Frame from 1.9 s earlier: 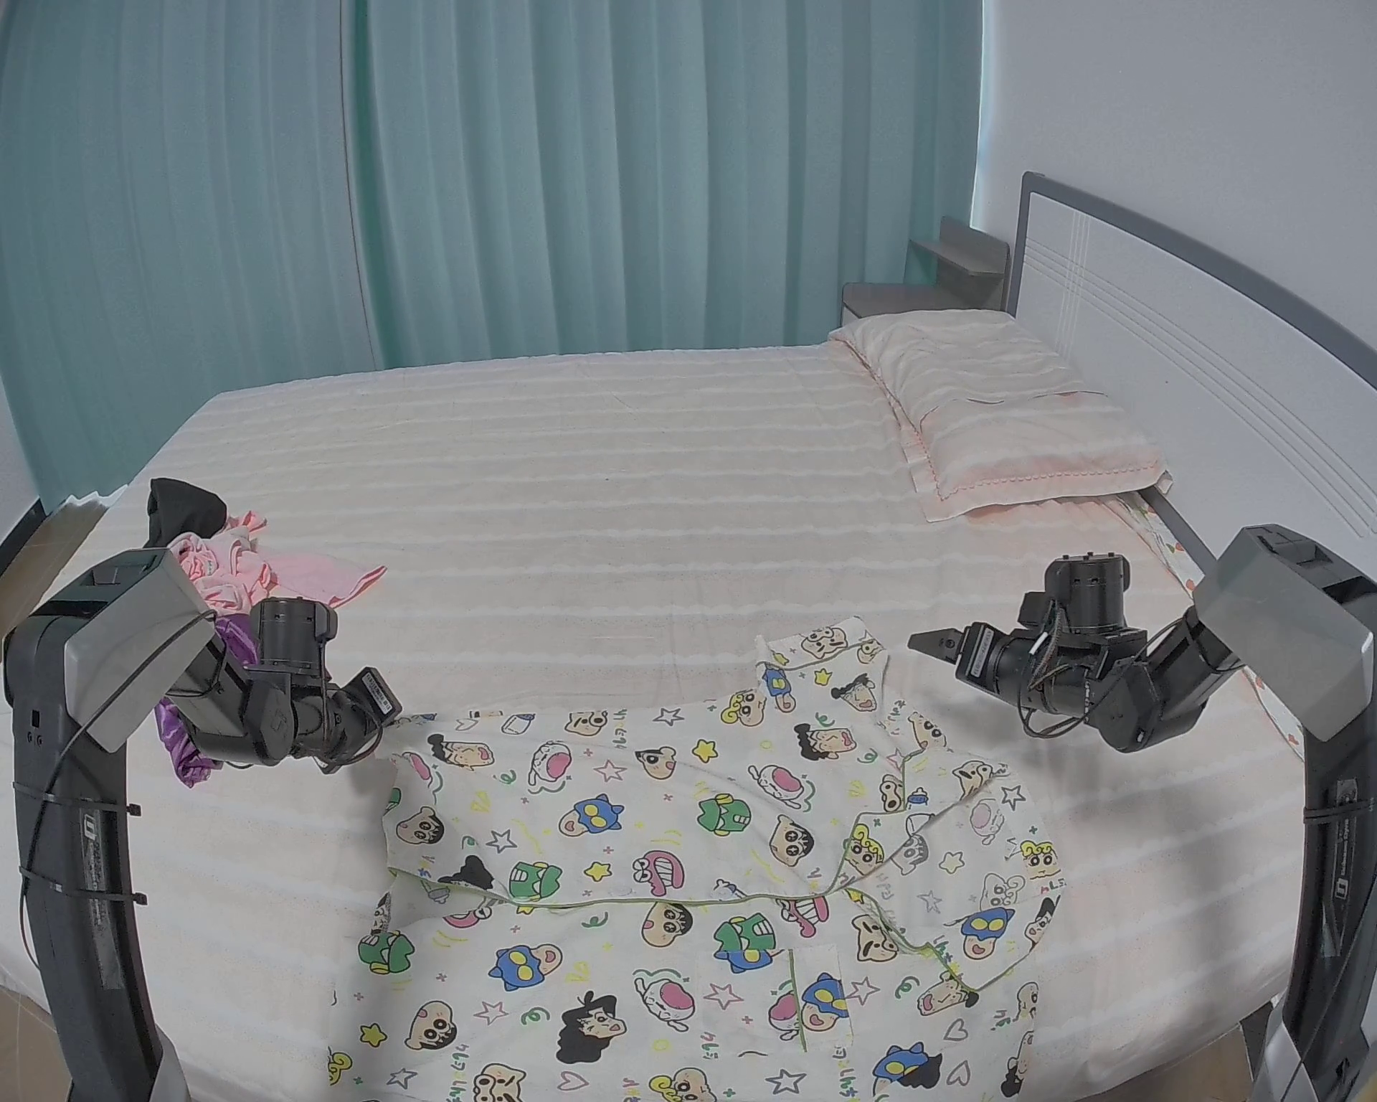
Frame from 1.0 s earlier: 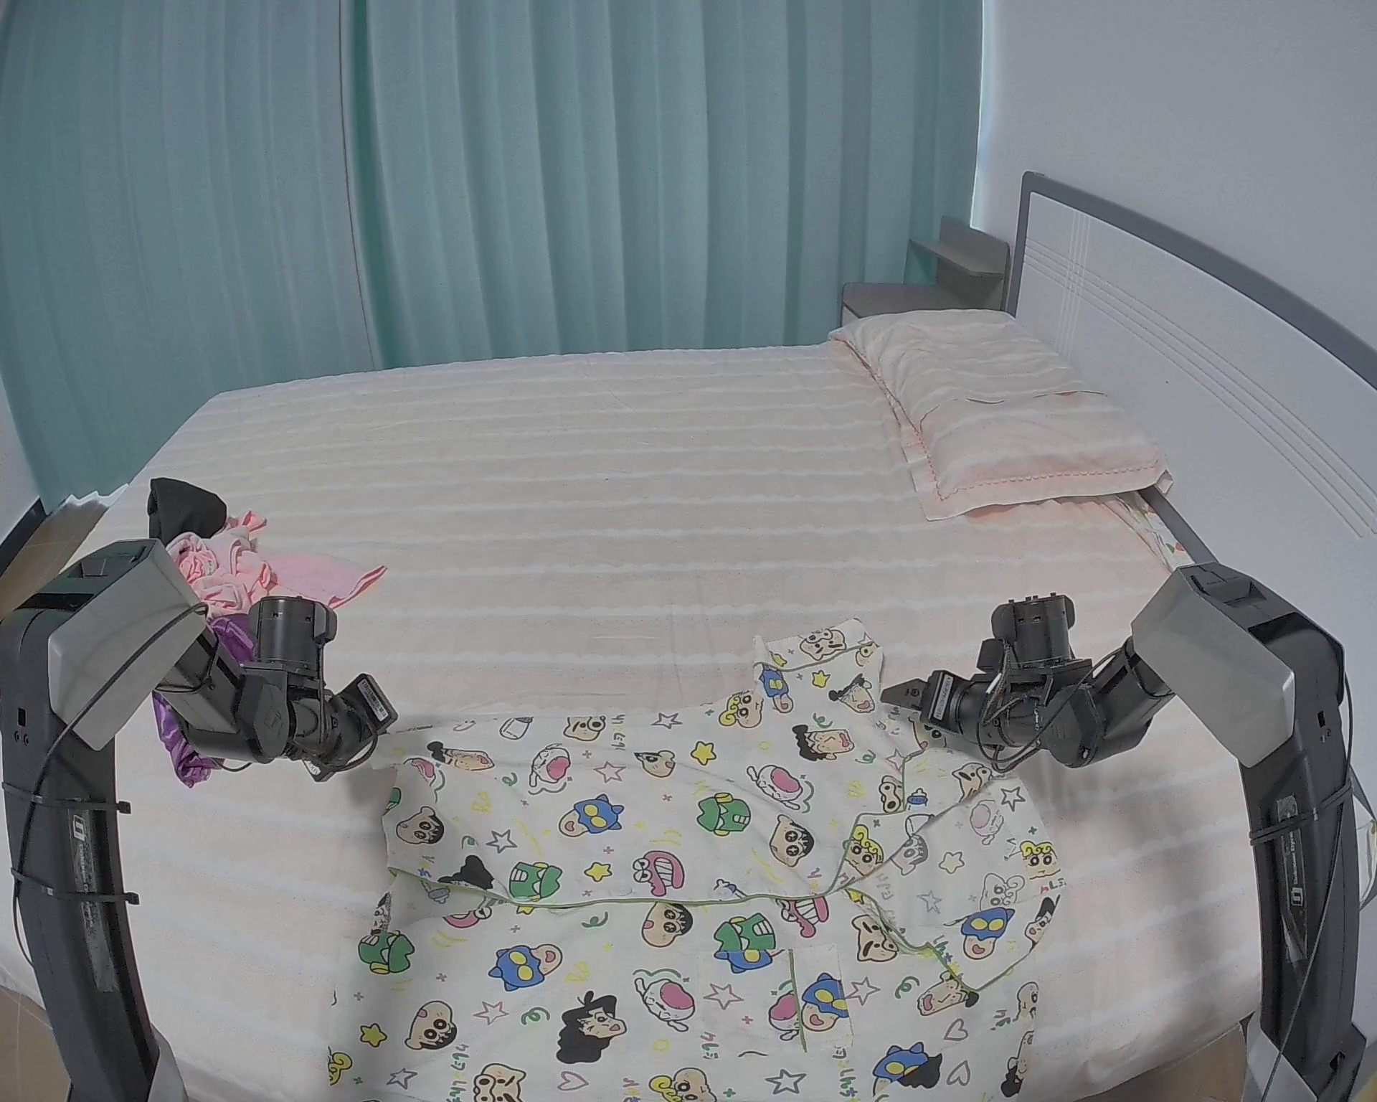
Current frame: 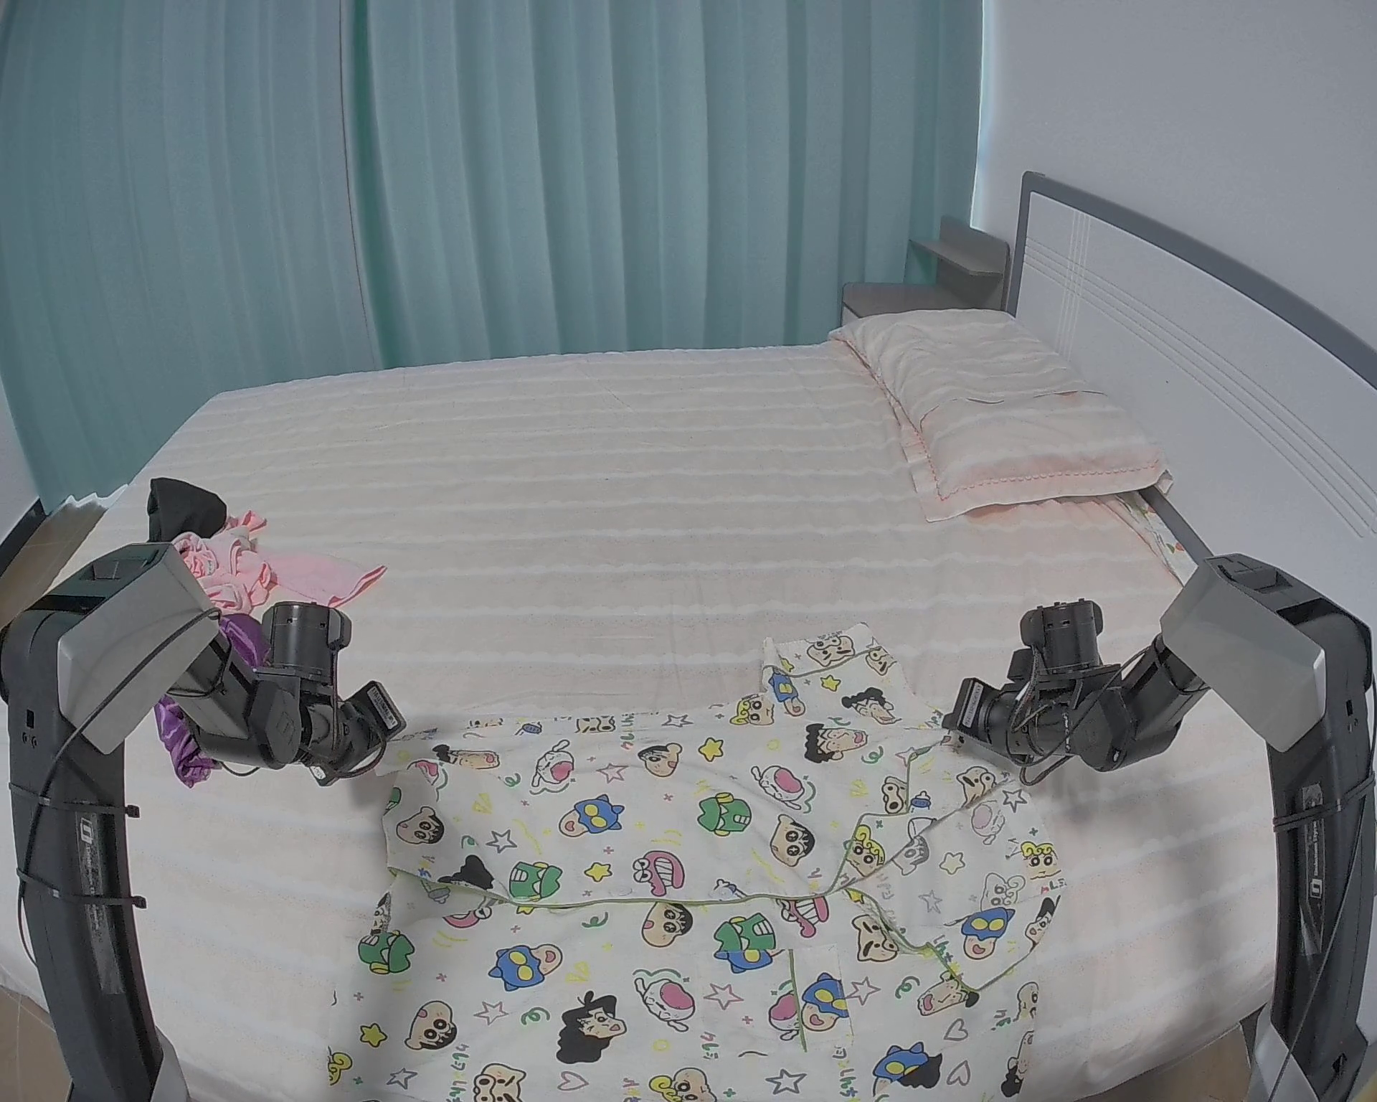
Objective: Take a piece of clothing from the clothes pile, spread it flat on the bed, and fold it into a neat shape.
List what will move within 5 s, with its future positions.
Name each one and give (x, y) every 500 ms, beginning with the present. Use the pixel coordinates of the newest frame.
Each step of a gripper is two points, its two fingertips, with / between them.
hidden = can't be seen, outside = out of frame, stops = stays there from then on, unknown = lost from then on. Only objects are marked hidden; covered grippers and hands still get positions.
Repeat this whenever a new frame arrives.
white cartoon-print pajama shirt: (704, 913) (705, 911) (706, 909) (706, 908) (706, 908) (706, 908) (706, 907) (708, 904) (708, 904) (707, 873) (707, 828)
robot's left gripper: (382, 739)/(385, 737) (392, 719)/(395, 716) (374, 731)/(422, 698) (359, 743)/(426, 693) (359, 743)/(425, 692) (358, 746)/(425, 695) (358, 746)/(425, 696) (359, 739)/(425, 688) (357, 731)/(422, 679) (350, 710)/(416, 655) (356, 728)/(427, 668)
robot's right gripper: (950, 722)/(953, 723) (968, 710)/(970, 711) (932, 668)/(994, 707) (865, 620)/(928, 658) (841, 621)/(909, 654) (853, 645)/(889, 660) (901, 633)/(904, 634) (930, 645)/(933, 647) (918, 577)/(978, 621) (952, 613)/(1013, 656) (1009, 689)/(1073, 733)

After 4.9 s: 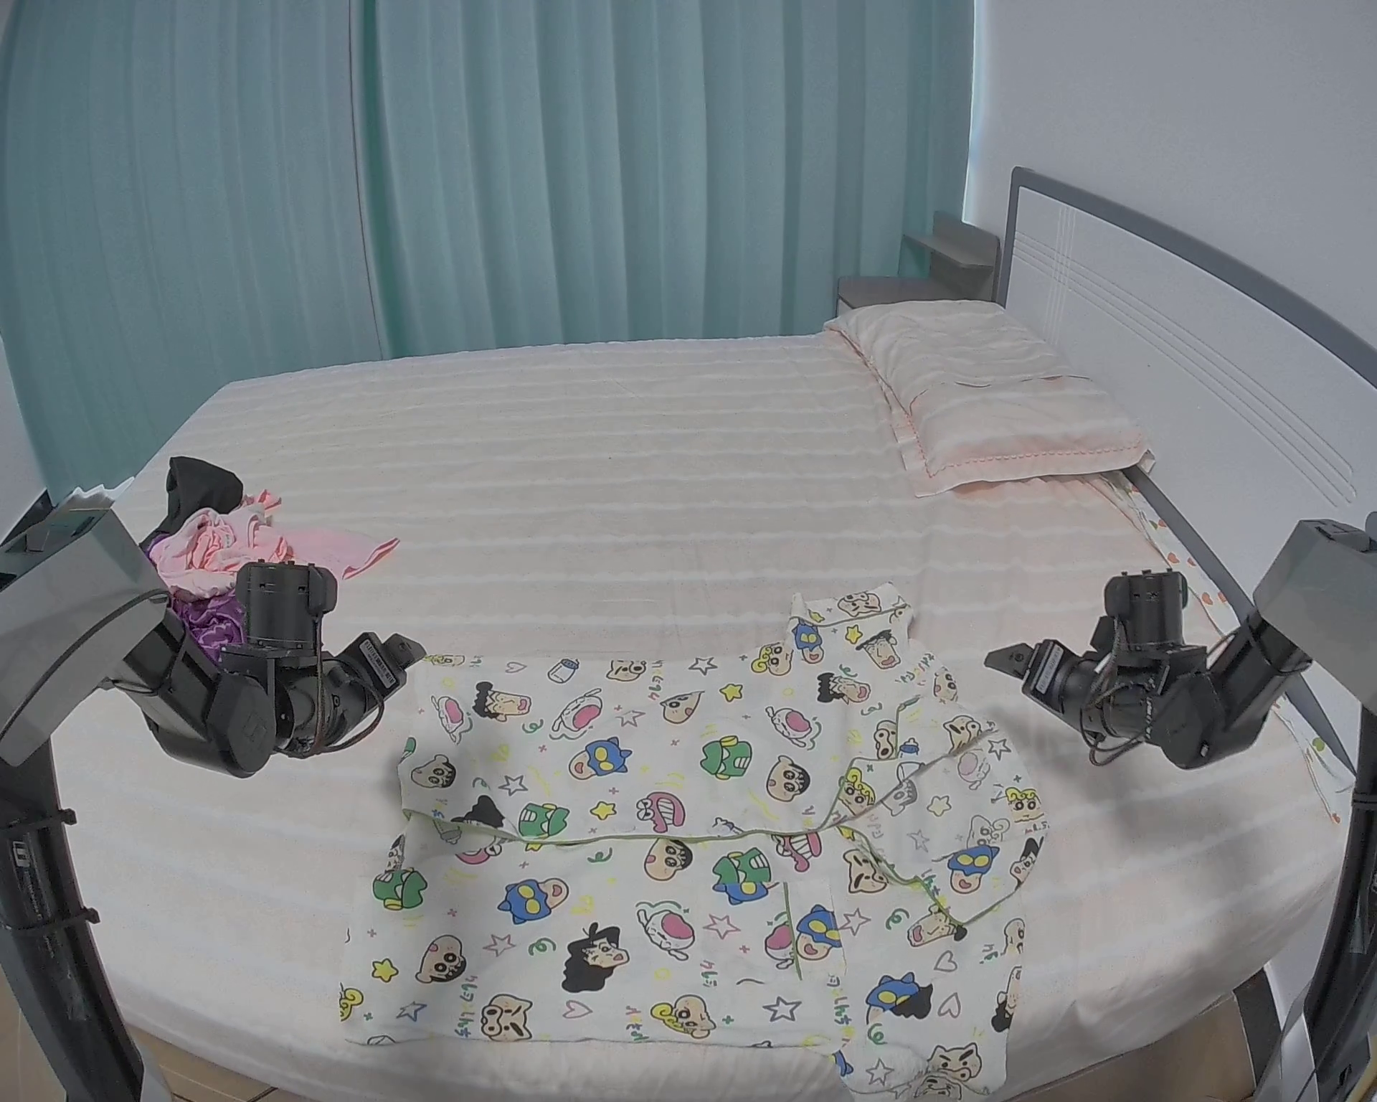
white cartoon-print pajama shirt: (706, 842) (713, 774) (718, 739) stops
robot's left gripper: (352, 718)/(421, 659) (368, 844)/(447, 784) (370, 914)/(452, 860) (349, 908)/(423, 861) (362, 927)/(431, 876) (370, 916)/(433, 855) (395, 895)/(462, 837) (371, 887)/(435, 826) (360, 874)/(424, 814) (376, 878)/(440, 820) (408, 854)/(411, 852)
robot's right gripper: (996, 669)/(1060, 713) (1037, 789)/(1096, 827) (1003, 828)/(1060, 860) (991, 860)/(1048, 897) (980, 875)/(1042, 911) stops

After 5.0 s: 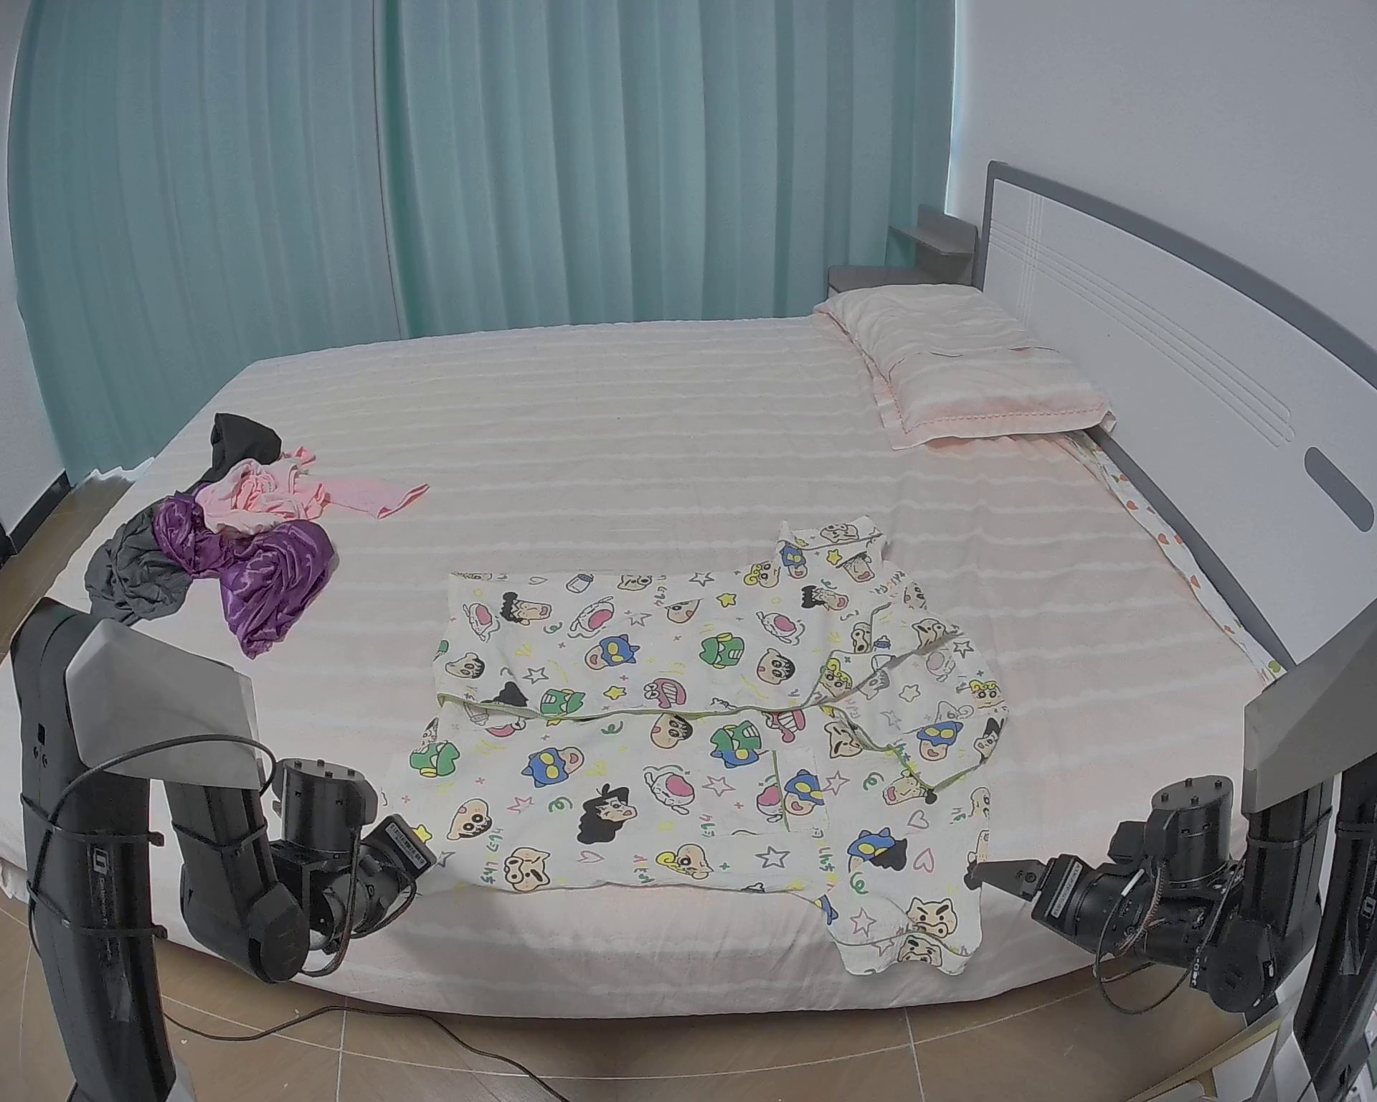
robot's left gripper: (408, 854)/(411, 852) (389, 805)/(391, 801) (371, 789)/(373, 785) (373, 794)/(375, 790) (363, 777)/(365, 773) (368, 781)/(370, 778) (372, 793)/(374, 789) (380, 796)/(382, 792) (380, 798)/(383, 795) (383, 802)/(385, 798) (390, 835)/(393, 832)
robot's right gripper: (979, 870)/(1039, 908) (966, 847)/(1028, 879) (929, 872)/(997, 887) (901, 875)/(936, 879) (939, 810)/(942, 811) (953, 792)/(962, 795) (958, 831)/(1014, 841) (948, 864)/(1003, 857) (945, 899)/(966, 892) (961, 905)/(964, 903) (975, 935)/(977, 933)

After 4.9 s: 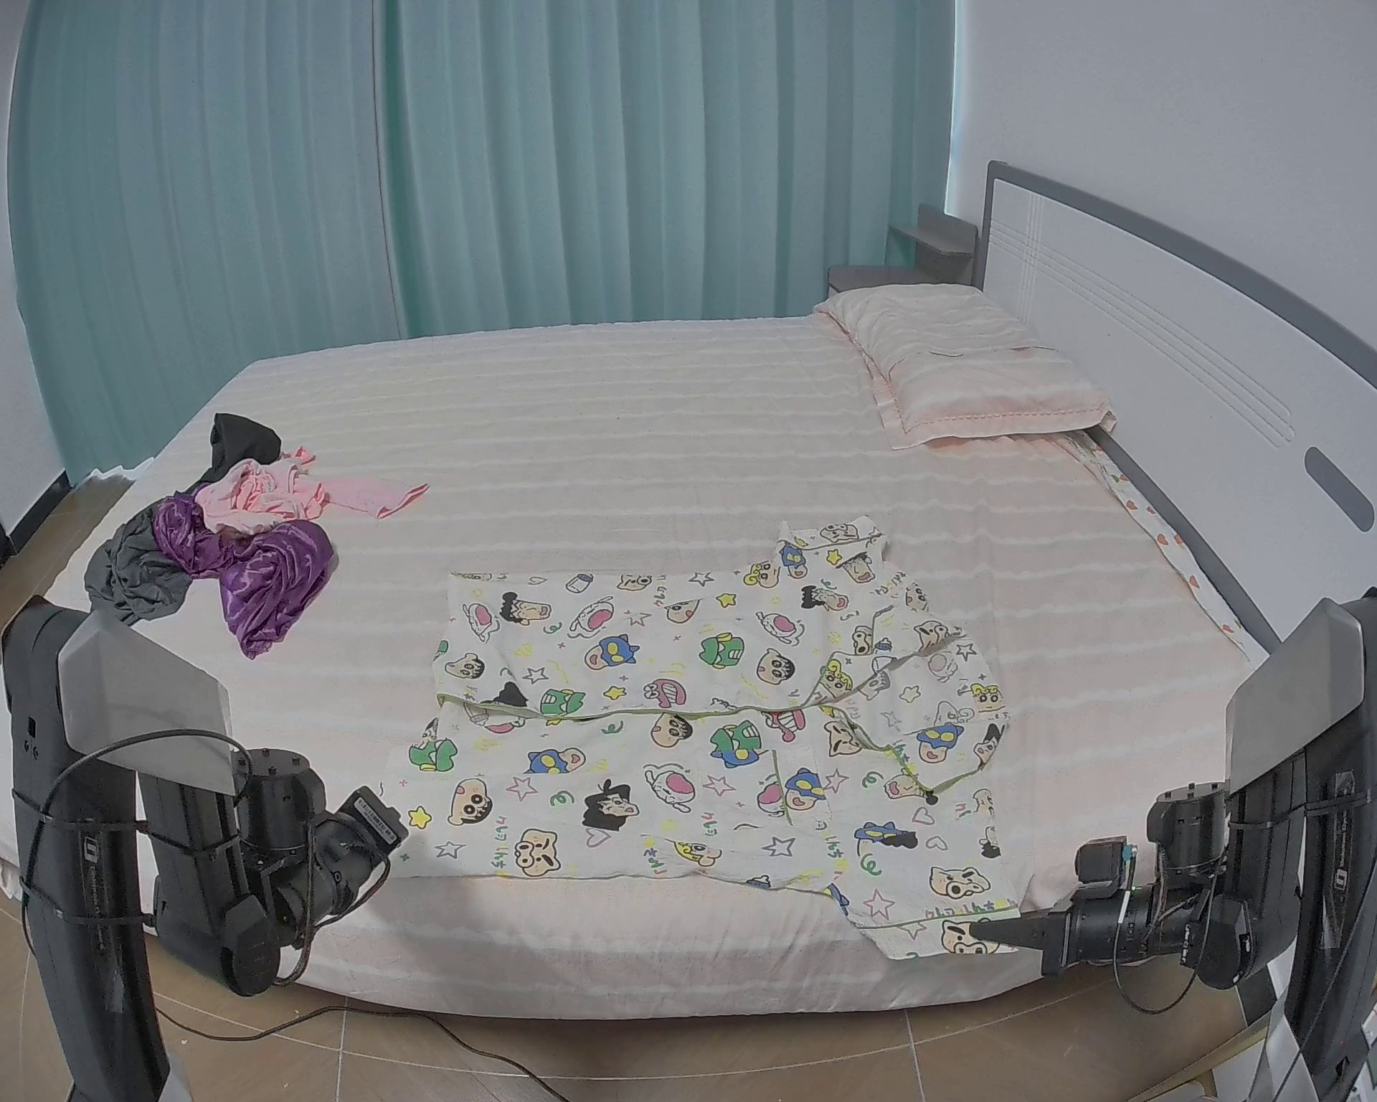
robot's left gripper: (389, 820)/(392, 818) (382, 848)/(385, 845) (385, 833)/(389, 831) (416, 875)/(419, 872) (412, 895)/(437, 872) (405, 888)/(470, 834) (418, 873)/(483, 818) (430, 847)/(433, 845) (405, 862)/(408, 860) (414, 858)/(417, 856) (420, 816)/(423, 814)

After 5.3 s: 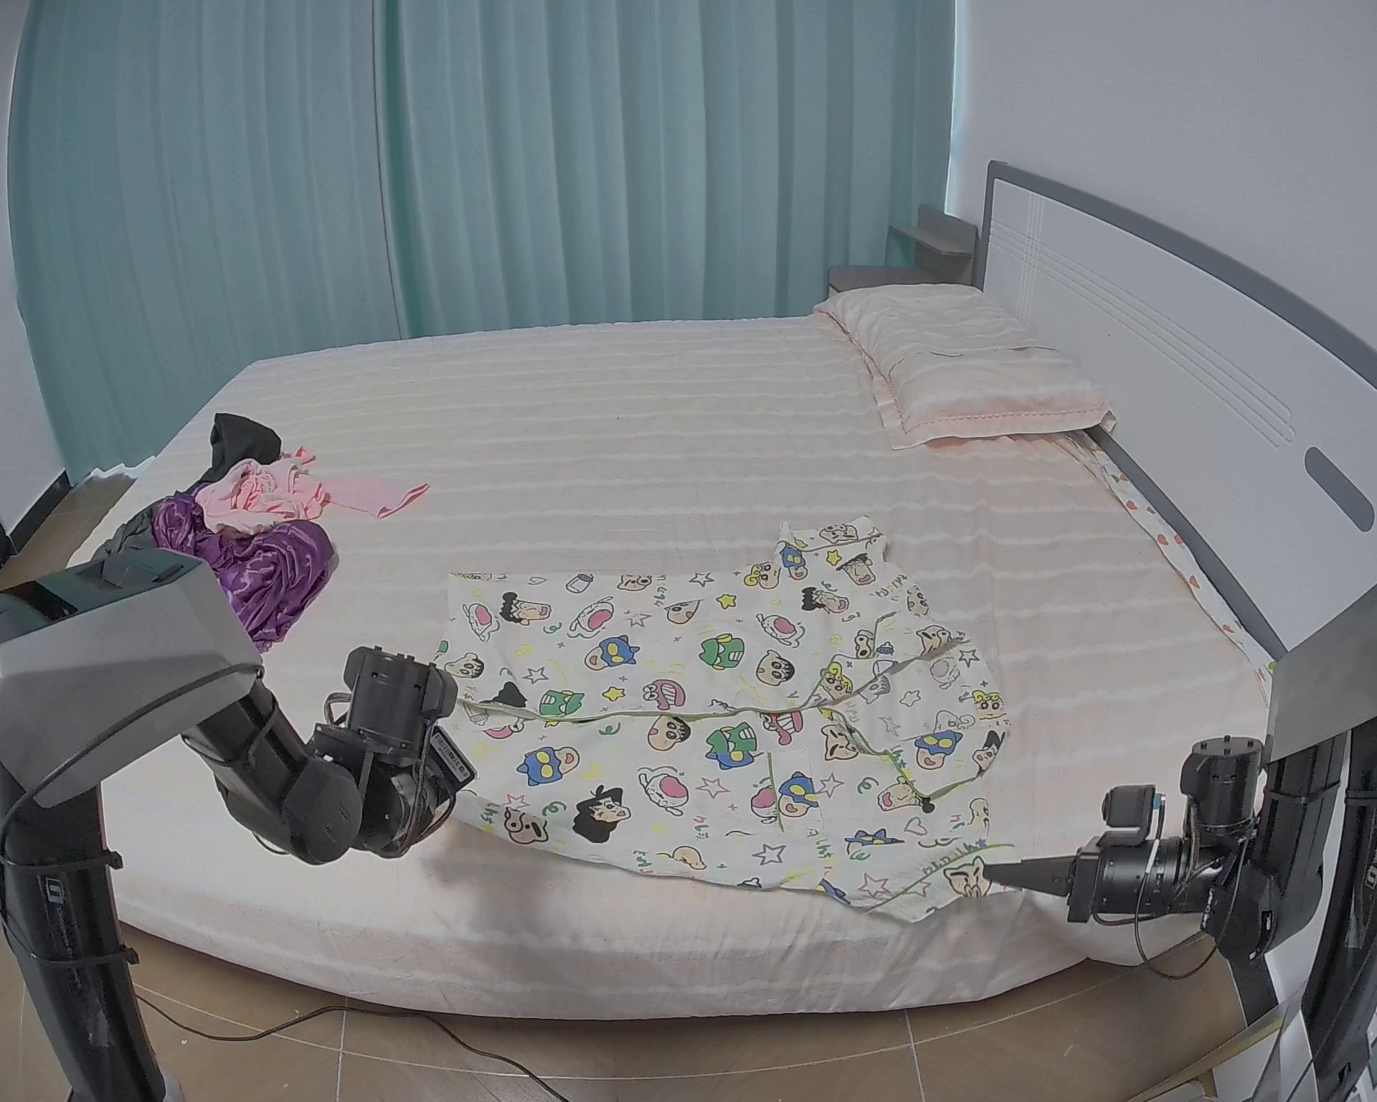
white cartoon-print pajama shirt: (721, 721) (715, 701) (712, 687) (712, 678) (712, 674) (712, 674) (712, 674) (713, 690) (714, 717) stops
robot's left gripper: (427, 777)/(431, 774) (450, 744)/(454, 741) (460, 717)/(463, 714) (450, 698)/(453, 695) (452, 674)/(455, 672) (448, 694)/(492, 651) (422, 685)/(487, 618) (430, 724)/(492, 638) (461, 747)/(523, 659) (455, 724)/(518, 633) (395, 790)/(468, 703)
robot's right gripper: (987, 859)/(989, 858) (986, 738)/(987, 738) (980, 665)/(982, 666) (971, 646)/(973, 647) (966, 640)/(968, 642) (952, 636)/(974, 651) (992, 624)/(1032, 676) (1026, 657)/(1059, 721) (1011, 688)/(1045, 751) (1004, 693)/(1040, 755) (998, 696)/(1034, 758)

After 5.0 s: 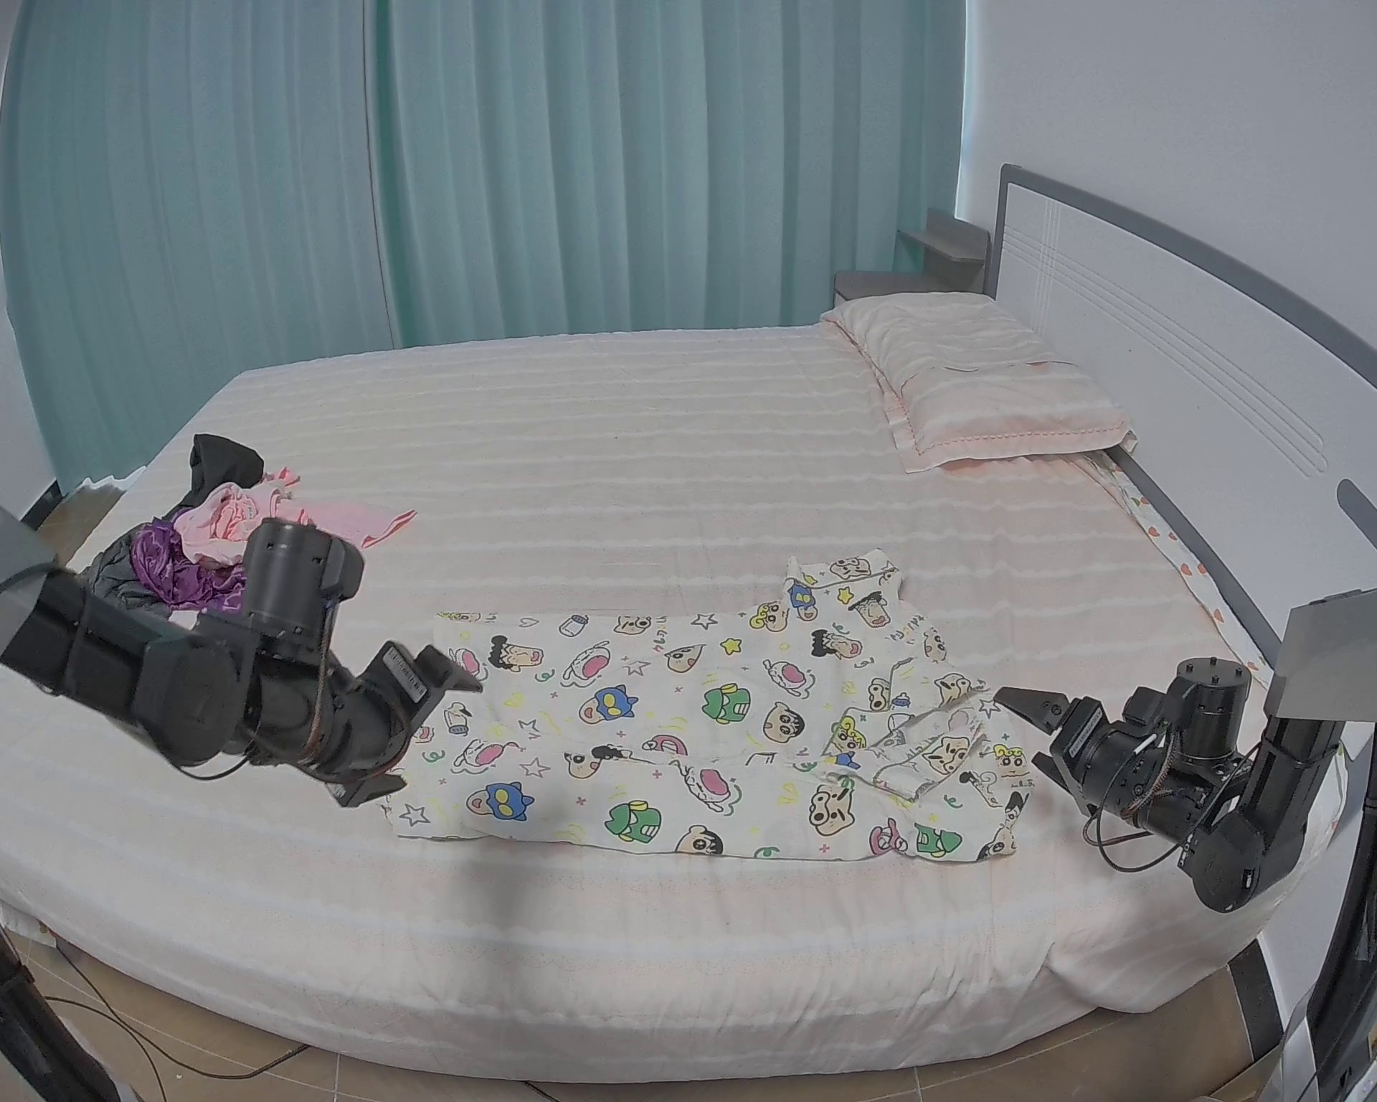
white cartoon-print pajama shirt: (714, 728) (714, 728) (714, 728) (716, 728) (760, 728) (781, 736) stops
robot's left gripper: (395, 790)/(468, 703) (399, 808)/(466, 715) (415, 801)/(477, 706) (411, 798)/(470, 703) (406, 801)/(463, 707) (429, 800)/(481, 707) (443, 845)/(495, 759) (446, 849)/(499, 764) (447, 853)/(501, 769) (448, 852)/(501, 768) (460, 859)/(513, 779)
robot's right gripper: (998, 696)/(1034, 758) (974, 716)/(1013, 775) (966, 723)/(1007, 780) (951, 727)/(994, 781) (948, 721)/(993, 775) (967, 727)/(1016, 782) (979, 740)/(1027, 796) (968, 733)/(1016, 788) (981, 760)/(988, 768) (1000, 755)/(1002, 758) (1011, 782)/(1014, 784)

